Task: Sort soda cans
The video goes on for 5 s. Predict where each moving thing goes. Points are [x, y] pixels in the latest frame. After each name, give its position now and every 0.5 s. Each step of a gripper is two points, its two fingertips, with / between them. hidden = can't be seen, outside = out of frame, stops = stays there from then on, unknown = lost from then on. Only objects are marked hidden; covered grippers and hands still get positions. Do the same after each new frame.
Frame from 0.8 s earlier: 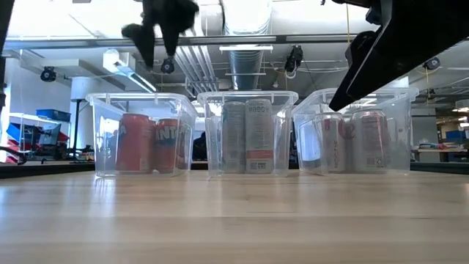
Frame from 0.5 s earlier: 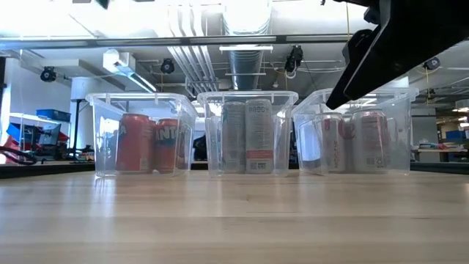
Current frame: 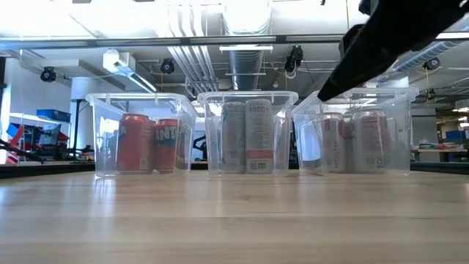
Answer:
orange Fanta can: hidden hidden hidden hidden [4, 59] [143, 40] [159, 89] [160, 122] [160, 133] [157, 142] [157, 143]
robot's left gripper: outside outside outside outside outside [133, 39]/[140, 28] [149, 88]/[153, 83] [151, 113]/[153, 111] [151, 128]/[155, 126] [151, 128]/[157, 125] [171, 85]/[178, 75]
robot's right gripper: [335, 87]/[323, 100] [320, 67]/[315, 92] [320, 66]/[317, 94] [322, 64]/[317, 91] [337, 71]/[327, 82] [342, 103]/[331, 95] [346, 114]/[325, 101] [354, 120]/[327, 107] [371, 122]/[338, 115] [384, 92]/[342, 92] [331, 55]/[305, 52]

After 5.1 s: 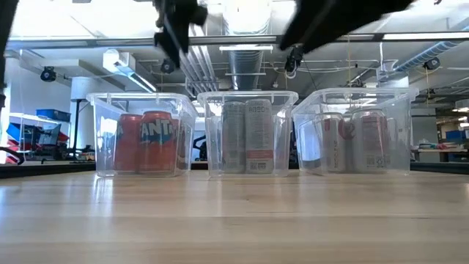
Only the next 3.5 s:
robot's left gripper: [176, 74]/[183, 62] [194, 12]/outside [189, 12]/outside [151, 61]/[136, 34] [131, 75]/[112, 53] [125, 53]/[102, 37] [126, 57]/[104, 42] [128, 63]/[106, 49]
robot's right gripper: [312, 54]/[290, 51] [239, 58]/[237, 62] [314, 41]/[313, 43] [367, 52]/[366, 54] [368, 75]/[368, 75] [367, 80]/[367, 80] [364, 69]/[364, 69] [364, 69]/[364, 69]

